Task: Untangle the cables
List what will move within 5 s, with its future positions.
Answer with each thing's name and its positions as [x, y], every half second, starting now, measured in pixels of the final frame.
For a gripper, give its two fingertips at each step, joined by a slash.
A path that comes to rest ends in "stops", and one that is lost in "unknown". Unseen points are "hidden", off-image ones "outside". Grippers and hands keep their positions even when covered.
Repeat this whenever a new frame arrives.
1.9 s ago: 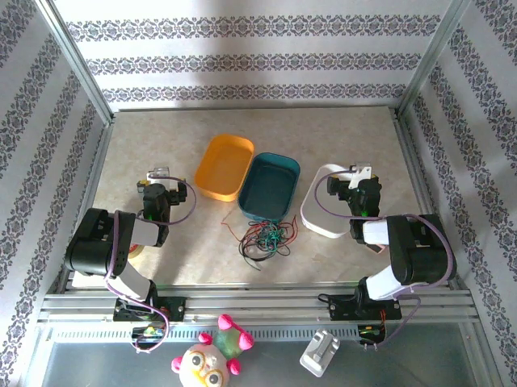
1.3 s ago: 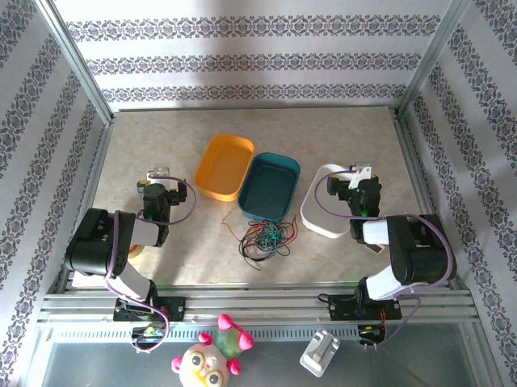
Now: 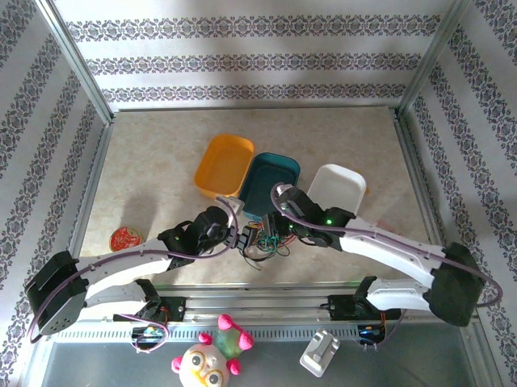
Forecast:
green cable: [271, 235] [271, 235] [273, 235] [277, 231] [279, 228] [277, 224] [274, 221] [275, 217] [274, 215] [280, 204] [313, 201]
green cable: [271, 234] [271, 234] [271, 234] [276, 231] [278, 229] [279, 226] [279, 223] stops
green cable: [262, 242] [262, 242] [262, 241] [261, 240] [258, 241] [253, 243] [246, 246] stops
black cable: [256, 248] [256, 248] [258, 251] [260, 253] [260, 255] [257, 259] [254, 263] [255, 263] [256, 261] stops
robot's left gripper: [228, 213]/[253, 227] [230, 220]/[254, 235] [232, 225]/[256, 242] [246, 222]/[268, 241] [268, 220]/[284, 239] [275, 230]/[276, 230] [259, 236]/[260, 237] [261, 233]/[262, 234] [265, 232]/[265, 233] [265, 225]/[267, 227] [256, 228]/[257, 228]
robot's right gripper: [267, 221]/[281, 218] [268, 222]/[279, 221] [276, 221]/[276, 221] [292, 218]/[292, 218] [285, 218]/[285, 218] [293, 210]/[293, 210] [326, 201]/[326, 201] [286, 204]/[297, 210] [275, 203]/[281, 205] [292, 191]/[292, 191] [328, 179]/[328, 179]

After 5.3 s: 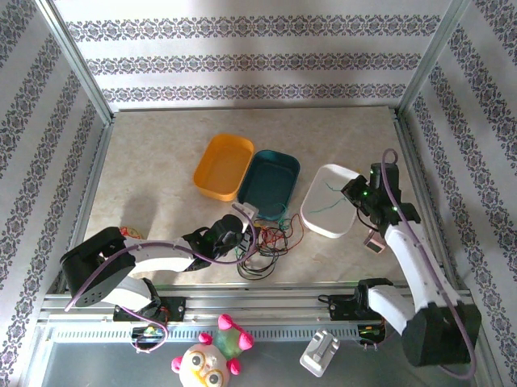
robot's left gripper: [250, 221]/[257, 225] [243, 210]/[261, 218] [215, 201]/[238, 204] [225, 213]/[247, 219] [229, 214]/[251, 220] [230, 213]/[252, 219] [233, 213]/[254, 220] [233, 213]/[255, 219] [245, 214]/[266, 222] [254, 202]/[272, 211] [265, 205]/[280, 212]
robot's right gripper: [347, 187]/[348, 188] [327, 176]/[341, 185] [264, 216]/[279, 216] [275, 210]/[290, 212] [277, 223]/[291, 224] [284, 227]/[297, 230] [283, 225]/[285, 226] [288, 221]/[288, 221] [289, 216]/[289, 216] [278, 218]/[279, 218] [272, 227]/[273, 227]

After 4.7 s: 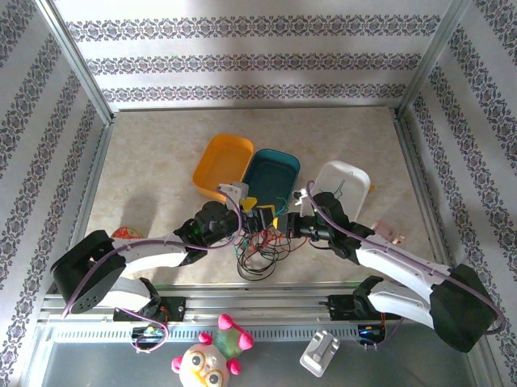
green cable: [279, 212] [279, 215] [280, 217] [280, 219] [279, 218] [287, 214] [302, 206] [324, 196] [328, 193] stops
black cable: [271, 251] [271, 251] [273, 251] [277, 251] [281, 250] stops
robot's left gripper: [256, 200]/[273, 207] [272, 203]/[285, 209] [278, 200]/[278, 200] [266, 208]/[267, 208] [267, 207]/[267, 207] [274, 202]/[274, 202] [290, 191]/[290, 191] [313, 183]/[313, 183] [304, 178]/[328, 185] [240, 202]/[267, 205] [222, 210]/[250, 219]
robot's right gripper: [275, 222]/[275, 222] [271, 228]/[272, 228] [273, 226]/[273, 226] [294, 230]/[302, 235] [304, 227]/[313, 234] [316, 228]/[328, 241] [326, 223]/[336, 238] [328, 227]/[340, 241] [327, 220]/[340, 233] [302, 225]/[319, 232] [260, 233]/[279, 231]

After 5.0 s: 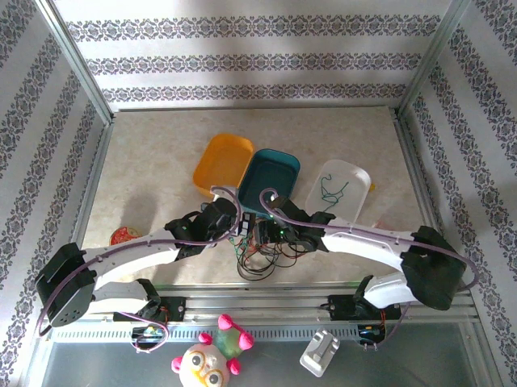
green cable: [241, 244] [241, 244] [244, 235] [248, 225] [249, 216] [249, 207] [248, 201] [246, 193] [247, 196] [252, 197] [255, 197]
robot's left gripper: [221, 208]/[250, 215] [235, 227]/[253, 239] [242, 238]/[250, 243] [249, 228]/[249, 229] [249, 205]/[250, 205] [247, 199]/[247, 199] [247, 194]/[247, 194] [243, 185]/[243, 185] [244, 188]/[244, 188] [248, 190]/[248, 191] [253, 191]/[253, 191]
robot's right gripper: [259, 232]/[277, 230] [273, 231]/[291, 234] [273, 232]/[291, 235] [274, 232]/[292, 235] [278, 231]/[296, 234] [252, 233]/[269, 228] [237, 232]/[255, 224] [272, 229]/[292, 230] [266, 226]/[284, 225] [266, 206]/[279, 207] [256, 206]/[263, 206]

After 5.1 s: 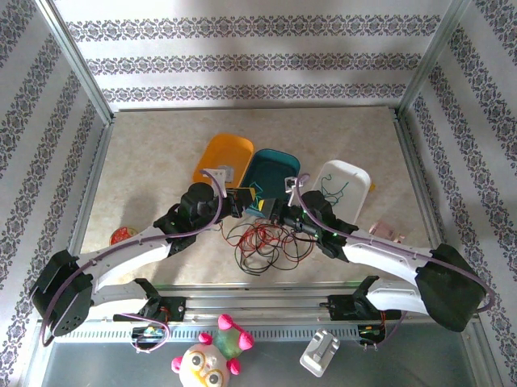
green cable: [256, 197] [253, 196] [256, 197] [279, 194] [323, 184] [346, 191] [338, 201] [334, 206] stops
black cable: [282, 233] [282, 233] [282, 233] [282, 233] [282, 233] [282, 233] [282, 233] [283, 231] [286, 223] [296, 181] [276, 177]
robot's left gripper: [253, 191]/[253, 191] [250, 194]/[251, 194] [250, 189]/[250, 189] [261, 191]/[261, 191] [235, 185]/[253, 186] [229, 196]/[249, 197] [237, 200]/[256, 203] [237, 201]/[256, 203] [238, 202]/[257, 205] [237, 204]/[256, 206] [231, 207]/[251, 209]
robot's right gripper: [259, 203]/[261, 204] [276, 203]/[276, 203] [290, 206]/[298, 209] [261, 201]/[261, 201] [311, 193]/[311, 193] [329, 199]/[337, 208] [301, 204]/[313, 209] [274, 224]/[288, 224] [277, 220]/[278, 220] [294, 172]/[294, 172] [279, 159]/[279, 159]

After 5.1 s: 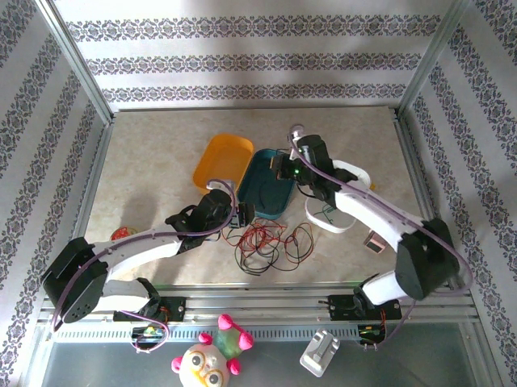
black cable: [271, 179] [268, 185] [265, 191] stops
black cable: [290, 248] [290, 248] [290, 248] [290, 248] [292, 242] [293, 218] [287, 193] [280, 168] [274, 185] [272, 189] [271, 190]
robot's right gripper: [273, 162]/[274, 162] [276, 175]/[288, 177] [279, 239]/[290, 239] [284, 243]/[289, 243] [287, 237]/[287, 237] [290, 202]/[291, 202] [286, 160]/[286, 160] [272, 151]/[272, 151] [259, 173]/[267, 174] [272, 170]/[284, 172] [289, 199]/[302, 202]

